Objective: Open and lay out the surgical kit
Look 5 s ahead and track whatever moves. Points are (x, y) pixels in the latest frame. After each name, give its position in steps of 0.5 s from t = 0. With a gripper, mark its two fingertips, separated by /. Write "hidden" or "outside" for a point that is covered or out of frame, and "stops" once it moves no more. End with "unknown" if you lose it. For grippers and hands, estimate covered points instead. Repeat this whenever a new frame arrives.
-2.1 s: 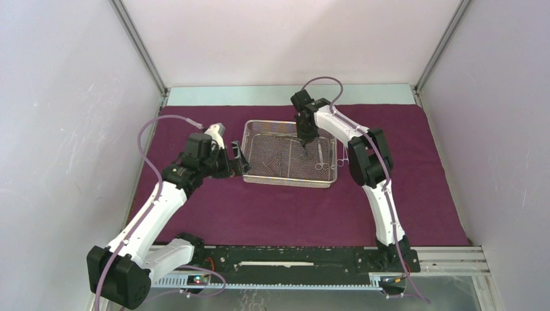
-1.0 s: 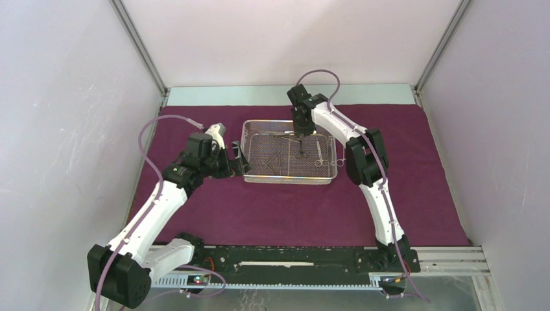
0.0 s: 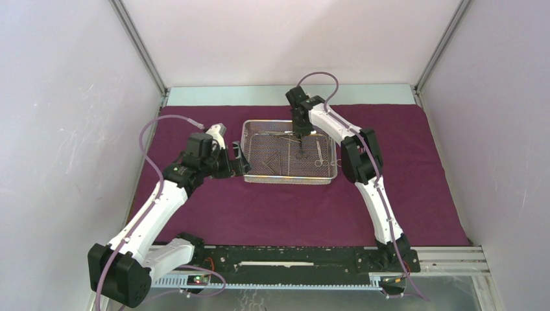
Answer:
steel surgical scissors: (301, 145) (301, 145) (305, 148) (305, 148) (305, 149) (307, 149) (310, 149) (323, 159) (340, 182) (348, 207) (341, 219)
robot's right gripper: (299, 135)/(303, 135) (300, 135)/(302, 135) (304, 138)/(305, 138) (303, 139)/(304, 139) (302, 143)/(303, 142) (304, 142)/(305, 142) (306, 135)/(307, 135) (319, 144)/(320, 144) (337, 168)/(339, 168) (346, 191)/(347, 191) (339, 205)/(340, 205)

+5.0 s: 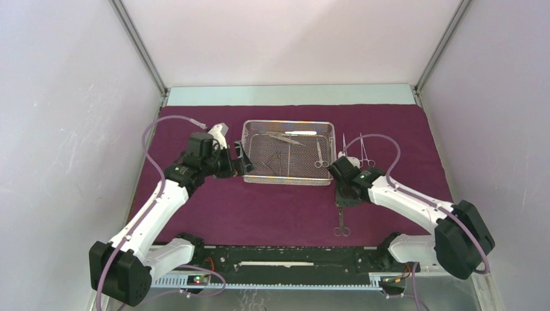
robot's right gripper: (339, 205)/(341, 205) (336, 207)/(337, 207) (333, 207)/(339, 207) (329, 194)/(342, 195) (319, 173)/(332, 173) (313, 151)/(324, 151) (310, 132)/(318, 133) (312, 127)/(320, 128) (314, 136)/(323, 137) stops

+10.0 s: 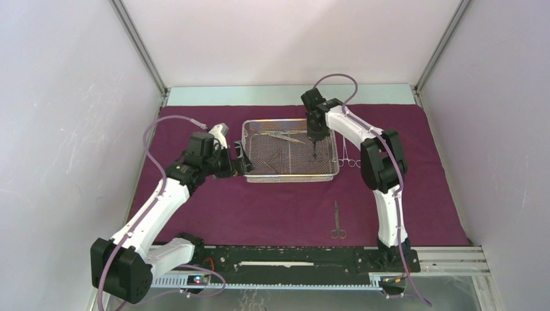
steel surgical scissors: (315, 149) (312, 145) (314, 153) (317, 171) (322, 197) (320, 214) (317, 220) stops
robot's right gripper: (315, 141)/(315, 141) (312, 135)/(312, 135) (312, 138)/(312, 138) (317, 158)/(317, 158) (322, 185)/(322, 185) (322, 204)/(322, 204) (317, 211)/(317, 211) (317, 211)/(317, 211) (318, 212)/(319, 212) (316, 210)/(323, 210) (306, 191)/(325, 191)

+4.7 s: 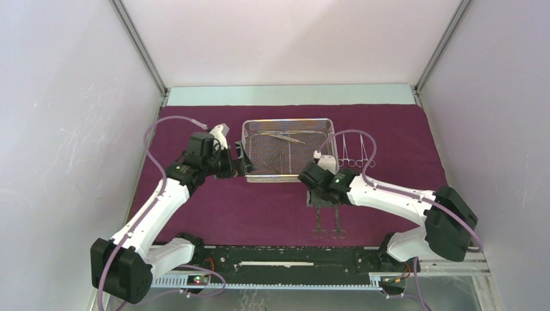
robot's right gripper: (311, 203)/(323, 203) (305, 177)/(326, 177) (306, 153)/(325, 152) (296, 144)/(312, 142) (289, 137)/(302, 132) (285, 141)/(295, 137) (287, 139)/(290, 138) (288, 141)/(291, 139) (288, 141)/(290, 140) (288, 144)/(288, 144) (285, 139)/(289, 137)

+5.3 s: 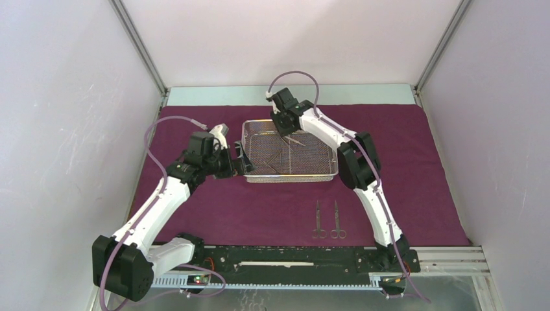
slim steel scalpel handle: (283, 137) (283, 139) (283, 139) (283, 139) (282, 138) (279, 137) (273, 139) (270, 140) stops
robot's left gripper: (234, 171)/(254, 167) (234, 171)/(254, 167) (234, 171)/(254, 167) (234, 171)/(254, 167) (238, 169)/(257, 163) (249, 144)/(262, 136) (255, 126)/(260, 119) (253, 125)/(257, 118) (255, 125)/(258, 118) (258, 123)/(259, 118) (259, 121)/(259, 121)
robot's right gripper: (280, 135)/(285, 134) (281, 140)/(285, 138) (282, 141)/(283, 141) (282, 140)/(282, 140) (283, 136)/(283, 136) (279, 135)/(279, 135) (271, 137)/(271, 137) (269, 140)/(269, 140) (267, 138)/(267, 138) (265, 136)/(265, 136) (263, 135)/(263, 135)

